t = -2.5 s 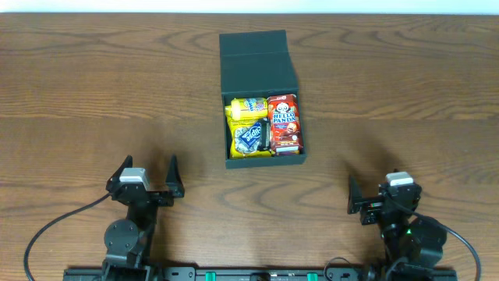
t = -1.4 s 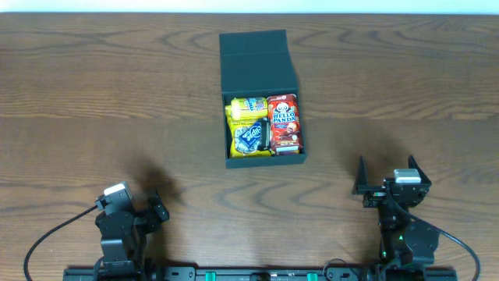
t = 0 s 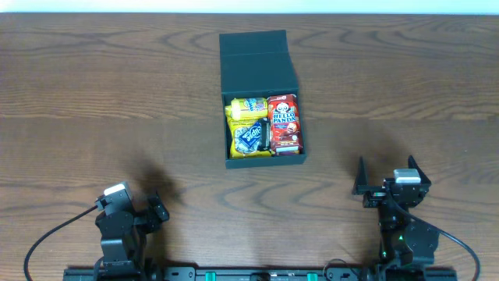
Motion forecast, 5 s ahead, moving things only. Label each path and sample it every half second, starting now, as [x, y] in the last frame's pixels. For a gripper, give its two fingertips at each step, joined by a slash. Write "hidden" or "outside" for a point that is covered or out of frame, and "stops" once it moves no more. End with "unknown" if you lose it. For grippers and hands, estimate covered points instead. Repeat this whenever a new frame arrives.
right gripper: [362, 156]/[411, 155] [362, 156]/[411, 155] [362, 156]/[411, 155] [362, 156]/[411, 155] [362, 156]/[411, 155] [362, 156]/[411, 155] [355, 157]/[402, 155] [334, 168]/[349, 164] [336, 148]/[355, 145] [328, 92]/[345, 92] [307, 56]/[310, 54]

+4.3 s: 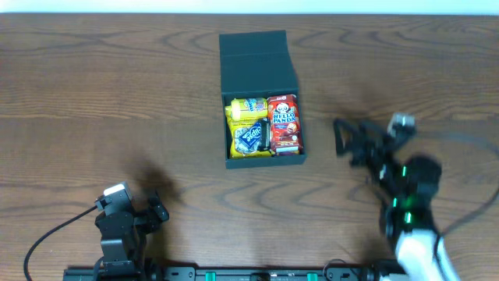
dark green box with hinged lid: [261, 100] [261, 100] [261, 100] [260, 101] [258, 101] [249, 103] [241, 107] [236, 100] [232, 79] [235, 65] [238, 38]
red Hello Panda box: [284, 123] [284, 123] [284, 123] [284, 123] [284, 123] [278, 135] [273, 145] [271, 138] [274, 115] [278, 104] [294, 66]
yellow Mentos bottle: [249, 108] [249, 108] [249, 108] [248, 110] [246, 112] [240, 122] [235, 132] [232, 127] [232, 104] [236, 99] [254, 73]
yellow Hacks candy bag: [248, 133] [248, 133] [248, 133] [248, 134] [248, 136] [242, 147] [238, 156] [238, 154] [244, 124] [247, 105] [261, 69]
blue Eclipse gum pack: [251, 134] [251, 134] [251, 134] [252, 136] [252, 138] [245, 150] [239, 160] [238, 158] [238, 139] [240, 128] [266, 90]
small black stapler: [265, 135] [265, 135] [265, 135] [266, 135] [266, 137] [258, 149] [252, 160] [251, 155] [253, 145] [256, 139] [281, 97]
right gripper: [336, 120]/[362, 122] [317, 51]/[320, 48] [292, 64]/[293, 62] [287, 63]/[289, 61] [283, 60]/[285, 58] [279, 71]/[280, 69] [275, 80]/[276, 78] [266, 72]/[267, 69] [259, 46]/[260, 44] [263, 31]/[264, 29] [257, 13]/[258, 11]

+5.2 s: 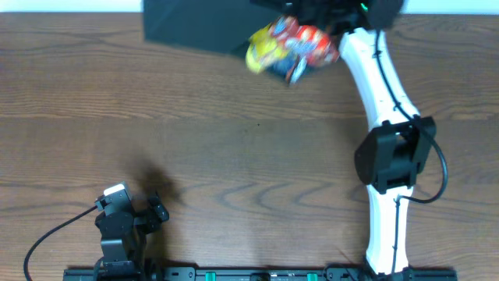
dark green box with hinged lid: [238, 22] [200, 109] [186, 124] [186, 124] [186, 124] [186, 125] [186, 126] [186, 126] [186, 126] [189, 55] [212, 35]
red Hello Panda box: [304, 41] [239, 121] [227, 118] [227, 118] [227, 118] [226, 120] [226, 121] [227, 121] [228, 119] [218, 39] [265, 23]
yellow Mentos bottle: [264, 53] [203, 137] [193, 136] [193, 136] [192, 136] [191, 137] [191, 137] [191, 137] [195, 137] [176, 48] [299, 57]
yellow Hacks candy bag: [270, 47] [221, 144] [218, 146] [218, 146] [217, 146] [216, 148] [216, 148] [216, 148] [219, 147] [199, 66] hidden
blue Eclipse gum pack: [283, 66] [223, 164] [221, 165] [221, 165] [221, 166] [220, 167] [219, 168] [220, 167] [226, 164] [204, 81] hidden
small black stapler: [297, 70] [227, 147] [218, 143] [218, 143] [218, 143] [217, 145] [217, 145] [217, 145] [221, 143] [209, 76] hidden
right gripper: [250, 2]/[252, 0] outside outside [257, 47]/[261, 42] [256, 93]/[261, 89] [253, 104]/[259, 99] [249, 108]/[257, 105] [250, 115]/[257, 110] [251, 114]/[256, 110] [245, 42]/[249, 37] [279, 14]/[284, 9]

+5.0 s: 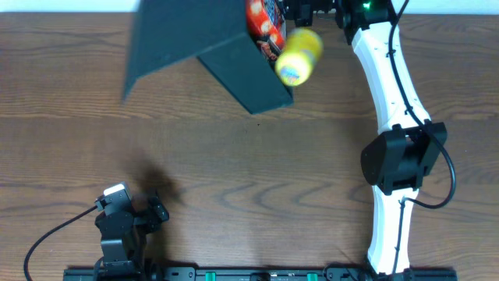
dark green box with hinged lid: [212, 35] [222, 33] [270, 6] [258, 6] [242, 8] hidden hidden hidden [226, 16] [202, 4] [199, 95]
red Hello Panda box: [265, 23] [274, 19] hidden [281, 131] [279, 133] [278, 133] [287, 126] [305, 111] stops
yellow Mentos bottle: [299, 57] [349, 106] stops
small black stapler: hidden hidden hidden hidden [306, 9] hidden hidden [327, 136] stops

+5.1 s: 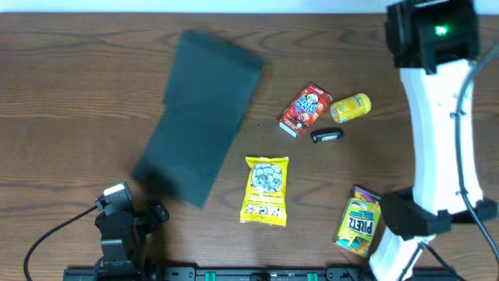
dark green box with hinged lid: [200, 119] [179, 149] stops
right gripper: outside outside [257, 64]/[263, 56] [260, 65]/[267, 52] [291, 146]/[315, 131] [315, 211]/[353, 195] [317, 211]/[354, 195] [319, 201]/[353, 188] [313, 204]/[346, 191] stops

